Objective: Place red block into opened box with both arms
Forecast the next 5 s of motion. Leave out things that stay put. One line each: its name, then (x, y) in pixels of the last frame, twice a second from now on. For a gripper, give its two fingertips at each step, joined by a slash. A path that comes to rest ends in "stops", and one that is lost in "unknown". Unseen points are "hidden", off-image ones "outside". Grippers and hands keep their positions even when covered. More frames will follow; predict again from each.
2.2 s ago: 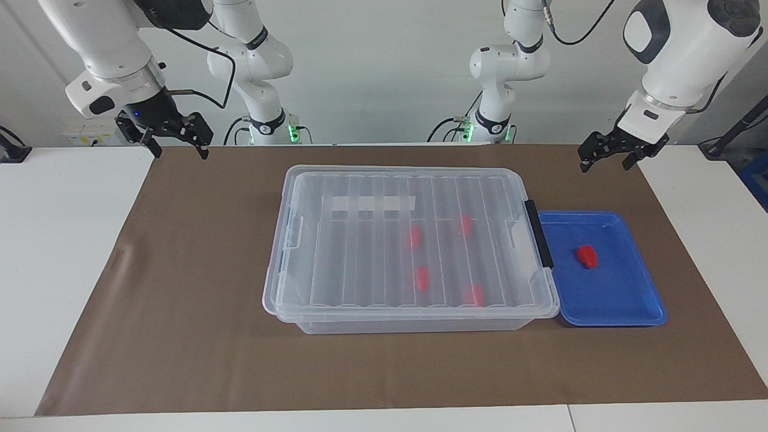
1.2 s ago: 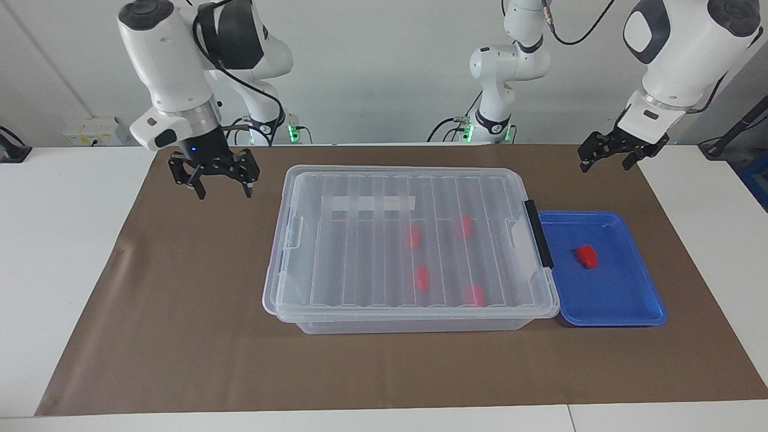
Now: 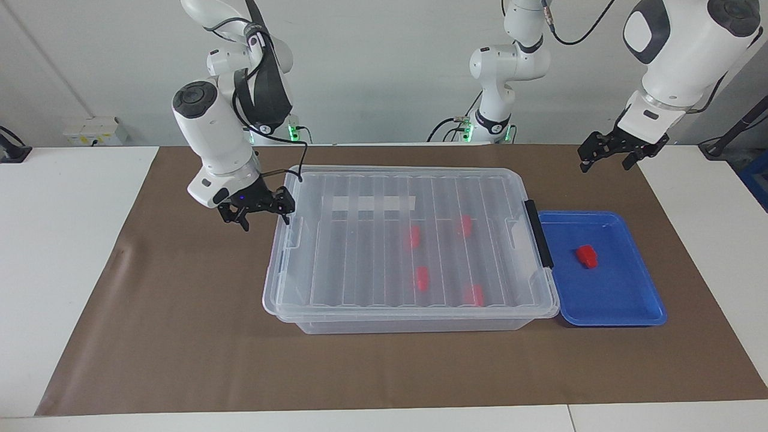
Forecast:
clear plastic lid: (408, 242) (402, 242) (388, 242) (369, 242) (351, 242) (339, 242) (330, 242) (319, 242) stops
robot's left gripper: (587, 168)/(626, 166) (587, 168)/(626, 166) (587, 168)/(626, 166) (587, 168)/(626, 166) (585, 167)/(624, 165) (598, 178)/(637, 174) (602, 224)/(639, 220) (588, 244)/(620, 240) (577, 253)/(605, 246) (578, 257)/(597, 250) (583, 256)/(593, 253)
robot's right gripper: (249, 228)/(286, 222) (243, 229)/(281, 224) (226, 231)/(265, 228) (203, 232)/(244, 231) (189, 232)/(230, 232) (177, 230)/(218, 233) (166, 229)/(208, 232) (156, 226)/(198, 230) (154, 224)/(196, 229) (160, 209)/(202, 212) (157, 163)/(201, 166)

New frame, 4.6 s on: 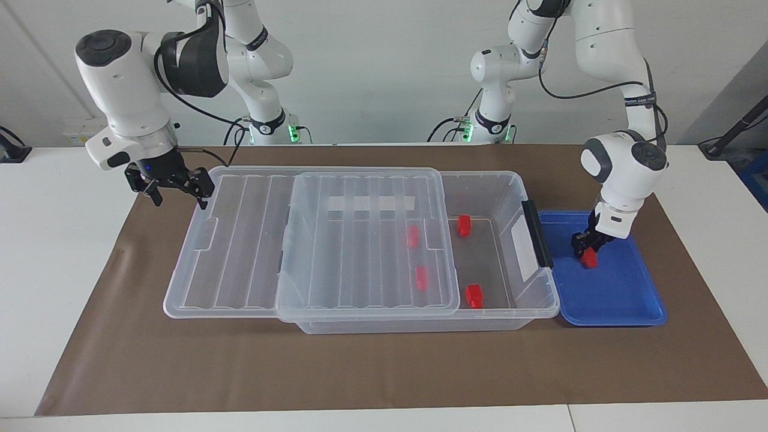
red block: (588, 257) (593, 256) (598, 235) (540, 223) (509, 238) (487, 248) (474, 258) (469, 265) stops
robot's left gripper: (579, 257)/(596, 251) (584, 255)/(594, 252) (587, 231)/(599, 227) (530, 220)/(540, 214) (494, 238)/(504, 232) (475, 247)/(485, 242) (466, 256)/(476, 251) (462, 267)/(471, 263) (461, 269)/(474, 263) (458, 264)/(485, 250) (466, 249)/(495, 233)
robot's right gripper: (161, 203)/(203, 207) (156, 160)/(201, 163) stops

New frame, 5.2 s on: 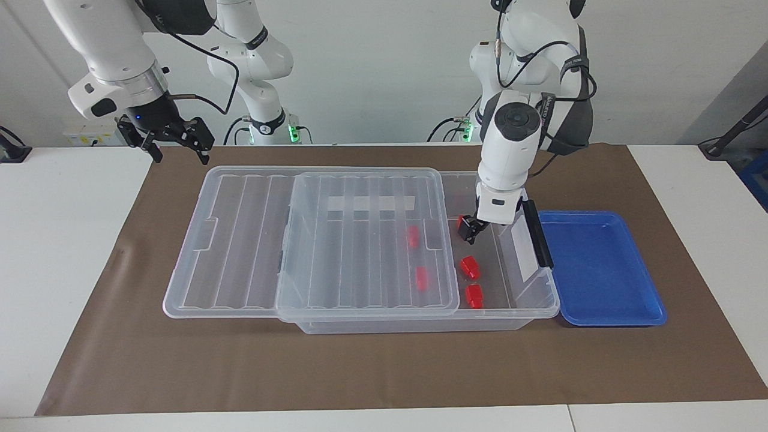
clear plastic lid: (316, 242) (316, 242) (316, 242) (316, 242) (318, 242) (331, 242) (363, 242) (390, 242) (403, 242) stops
robot's left gripper: (472, 241)/(501, 224) (534, 211)/(569, 197) (596, 180)/(634, 170) (619, 172)/(659, 165) (637, 164)/(678, 159) (630, 161)/(671, 157) (607, 163)/(650, 162) (593, 165)/(637, 165) stops
robot's right gripper: (161, 159)/(205, 161) (141, 183)/(179, 182) (158, 222)/(161, 222) (172, 235)/(173, 235) (189, 238)/(189, 238) (215, 239)/(216, 239) (237, 238)/(238, 238) (258, 236)/(258, 236) (271, 234)/(271, 234) (271, 234)/(271, 234) (231, 223)/(250, 221)

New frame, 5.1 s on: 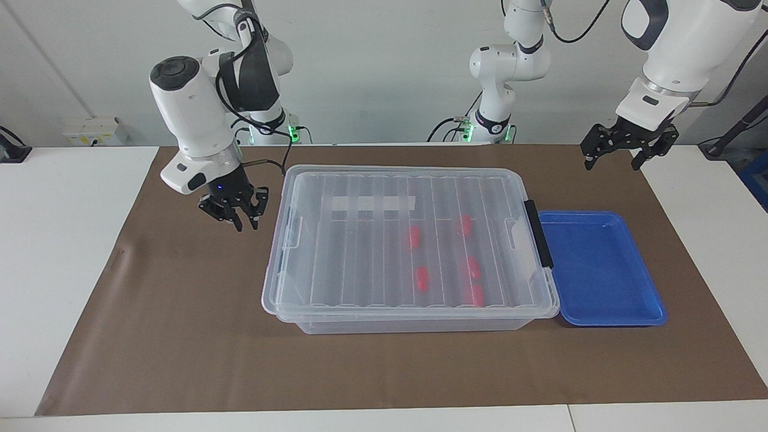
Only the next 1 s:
robot's right gripper: (211, 210)/(240, 207) (168, 156)/(210, 158) (161, 157)/(205, 159)

